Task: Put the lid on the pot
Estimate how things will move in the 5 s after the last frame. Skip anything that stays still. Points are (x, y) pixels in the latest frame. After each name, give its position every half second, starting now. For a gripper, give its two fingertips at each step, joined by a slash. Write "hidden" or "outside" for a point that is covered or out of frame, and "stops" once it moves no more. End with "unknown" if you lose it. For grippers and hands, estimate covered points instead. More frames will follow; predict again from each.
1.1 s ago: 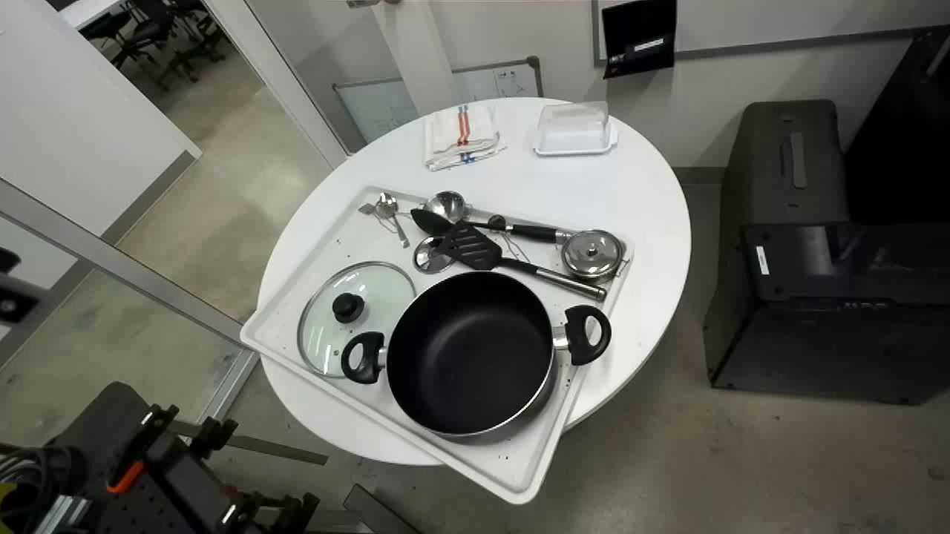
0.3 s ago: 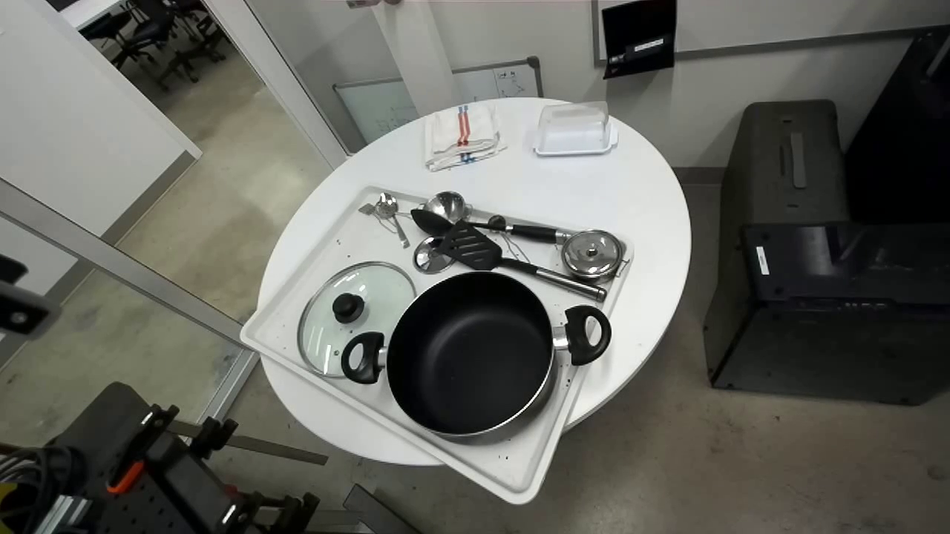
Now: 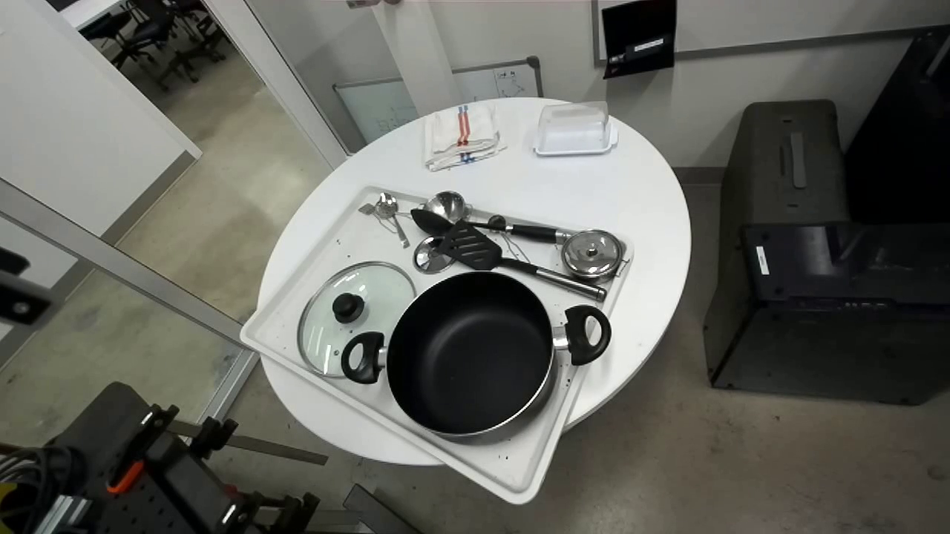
gripper: (50, 312)/(22, 275) (121, 271)/(81, 258) (188, 262)/(133, 264) (246, 266)/(191, 274) (279, 275)/(227, 290) (314, 273)/(268, 293) (334, 279)/(291, 299) (356, 284)/(316, 303) (365, 291)/(326, 310) (365, 297)/(334, 312) (361, 299)/(340, 309)

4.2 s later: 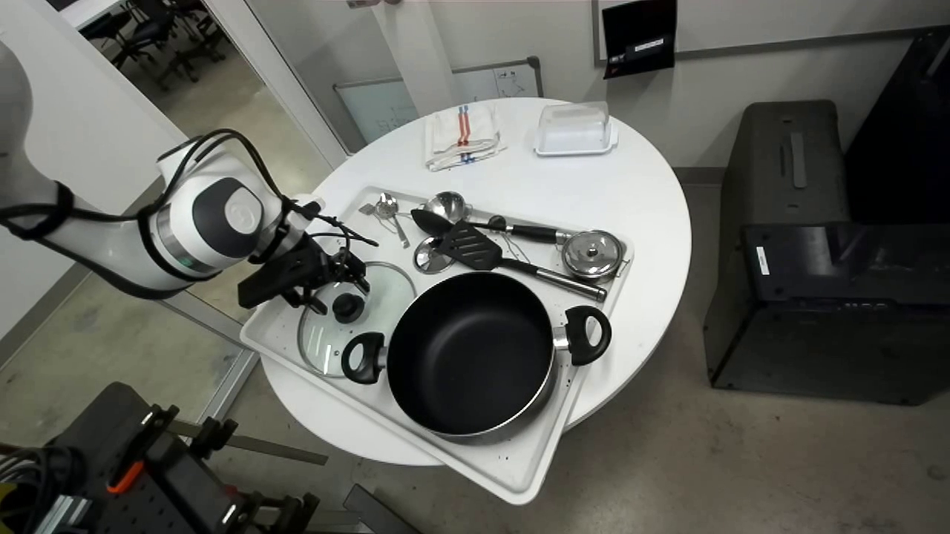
glass lid with black knob: (358, 319) (352, 314) (347, 310) (340, 304) (318, 276) (341, 265) (376, 285) (414, 308) (438, 328) (455, 341) (465, 346)
gripper: (366, 293)/(327, 311) (362, 300)/(340, 310) (360, 299)/(339, 309) (342, 284)/(320, 295) (320, 257)/(295, 268) (341, 244)/(315, 250) (377, 265)/(350, 262) (418, 293)/(393, 283) (441, 318)/(419, 302) (456, 335)/(436, 315) (470, 344)/(451, 322)

